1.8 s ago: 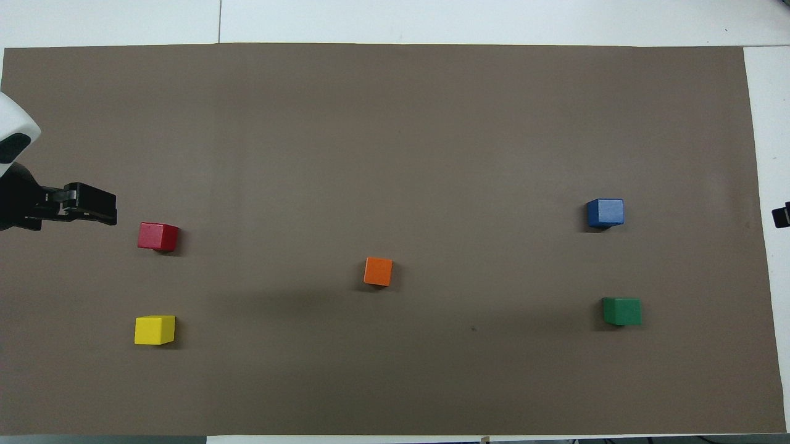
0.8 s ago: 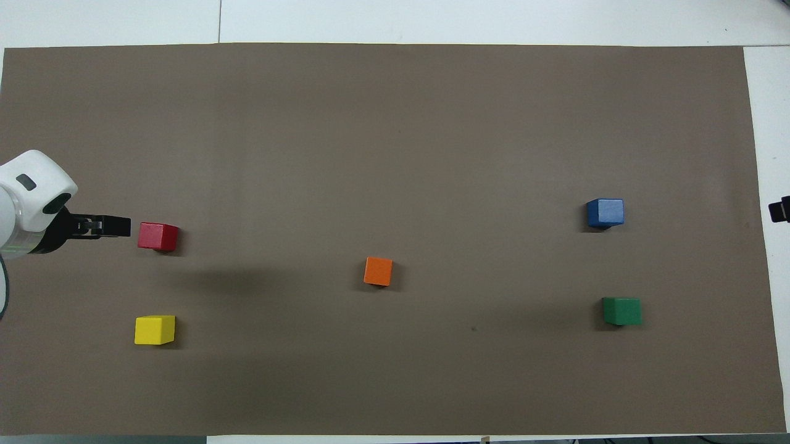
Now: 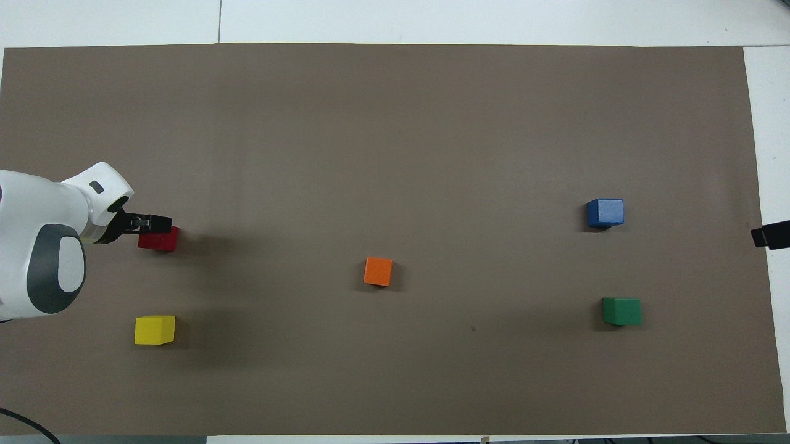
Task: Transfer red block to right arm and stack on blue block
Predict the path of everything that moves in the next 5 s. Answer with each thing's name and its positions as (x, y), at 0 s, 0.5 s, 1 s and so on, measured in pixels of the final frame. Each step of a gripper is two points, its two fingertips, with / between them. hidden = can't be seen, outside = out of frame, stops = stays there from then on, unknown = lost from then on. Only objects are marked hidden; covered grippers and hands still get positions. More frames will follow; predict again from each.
red block: (158, 237) (158, 237) (148, 235) (173, 263) (283, 308) (363, 302) (395, 299) (396, 308) (394, 313) stops
robot's left gripper: (165, 226)/(119, 225) (176, 233)/(133, 232) (169, 242)/(143, 244) (175, 238)/(143, 254) (320, 309)/(292, 345) (386, 248)/(389, 296) (410, 274)/(414, 321) (405, 284)/(409, 330) (404, 286)/(408, 333) (404, 293)/(407, 338) (403, 294)/(407, 339)
robot's right gripper: outside/(761, 237) (756, 258)/(714, 268) (700, 284)/(696, 298) (671, 316)/(710, 332) (639, 309)/(705, 322) (576, 287)/(651, 300) (506, 285)/(578, 298) (438, 291)/(502, 300) (395, 289)/(455, 298) (364, 295)/(425, 306) (351, 306)/(409, 316)

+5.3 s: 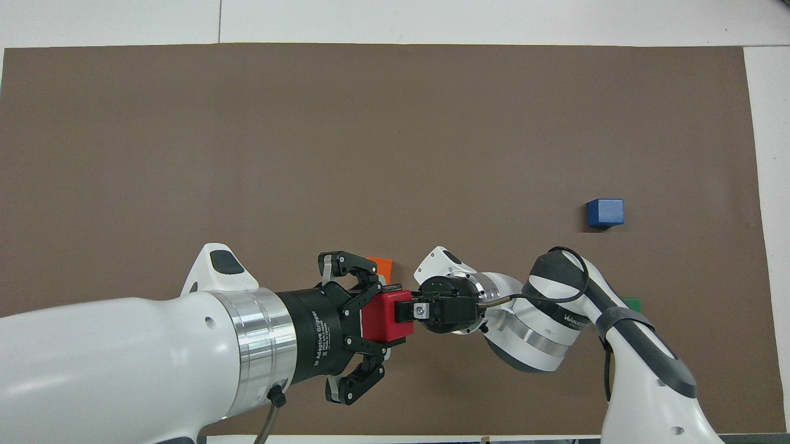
red block: (386, 316) (386, 316) (380, 314) (382, 310) (432, 259) (492, 222) (530, 229) (571, 253) (609, 261) (668, 259) (666, 242)
robot's left gripper: (396, 290)/(399, 335) (396, 290)/(399, 336) (391, 283)/(396, 342) (298, 234)/(308, 317) (168, 193)/(152, 262) (128, 177)/(71, 216) (91, 176)/(16, 179) (108, 196)/(44, 199) (127, 185)/(68, 189) (99, 198)/(39, 198) (111, 205)/(44, 203)
robot's right gripper: (360, 307)/(397, 310) (360, 308)/(397, 310) (359, 306)/(395, 309) (359, 304)/(395, 307) (403, 262)/(442, 260) (467, 222)/(505, 208) (503, 230)/(521, 216) (560, 252)/(557, 248) (614, 257)/(590, 260) (690, 255)/(655, 259) (678, 238)/(643, 236)

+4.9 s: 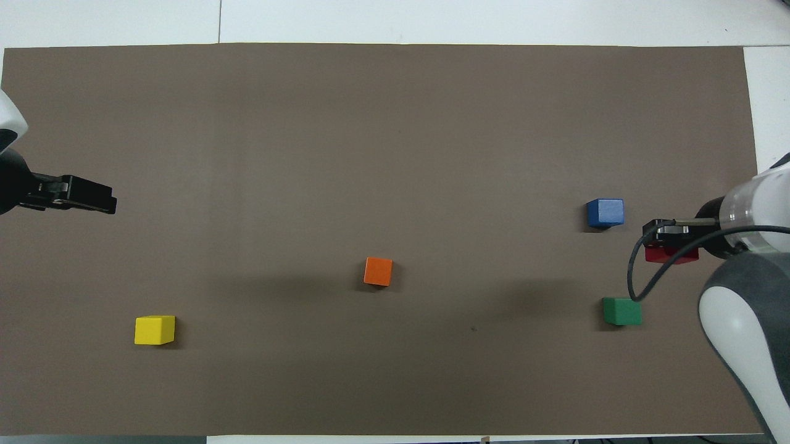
red block: (671, 245) (631, 218) (626, 207) stops
robot's left gripper: (109, 205)/(43, 202) (107, 205)/(40, 204) (112, 201)/(45, 198) (128, 202)/(60, 197) (119, 202)/(49, 198) (113, 202)/(42, 198) stops
robot's right gripper: (683, 241)/(648, 239) (641, 215)/(611, 214) (637, 204)/(608, 202) (631, 200)/(603, 199) (630, 203)/(603, 201) (636, 204)/(603, 201) (645, 202)/(598, 198) (690, 182)/(634, 183) (747, 192)/(681, 195) outside/(723, 209) outside/(737, 211)

